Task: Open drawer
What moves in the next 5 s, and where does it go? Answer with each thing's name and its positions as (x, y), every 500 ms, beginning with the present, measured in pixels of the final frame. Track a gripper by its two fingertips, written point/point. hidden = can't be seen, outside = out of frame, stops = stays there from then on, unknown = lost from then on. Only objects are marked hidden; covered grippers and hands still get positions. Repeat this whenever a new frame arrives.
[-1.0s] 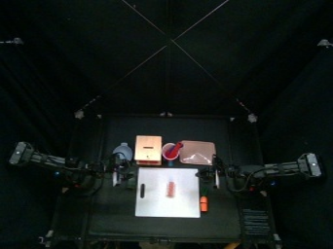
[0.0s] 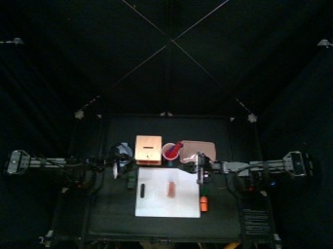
wooden drawer with red front: (149, 157) (149, 157) (149, 157) (149, 157) (149, 157) (149, 157) (149, 157) (149, 157) (149, 157) (148, 159) (148, 165)
left gripper: (133, 166)/(133, 164) (139, 165)/(138, 161) (141, 167)/(140, 162) (145, 167)/(144, 161) (148, 167)/(147, 161) (150, 167)/(149, 161) (151, 166)/(150, 162) (151, 165)/(150, 163) (151, 165)/(150, 163) (151, 168)/(150, 166) (151, 176)/(150, 174)
right gripper: (177, 168)/(177, 166) (154, 151)/(154, 150) (147, 149)/(147, 148) (144, 149)/(144, 147) (144, 150)/(144, 148) (143, 150)/(143, 148) (143, 152)/(143, 149) stops

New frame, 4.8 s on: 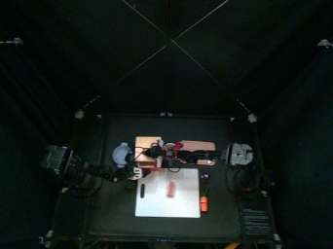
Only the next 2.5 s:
wooden drawer with red front: (148, 162) (148, 170) (148, 173) stops
left gripper: (151, 173)/(150, 171) (151, 181)/(150, 179) (150, 185)/(150, 183) (151, 187)/(150, 183) (147, 190)/(147, 184) (138, 189)/(139, 182)

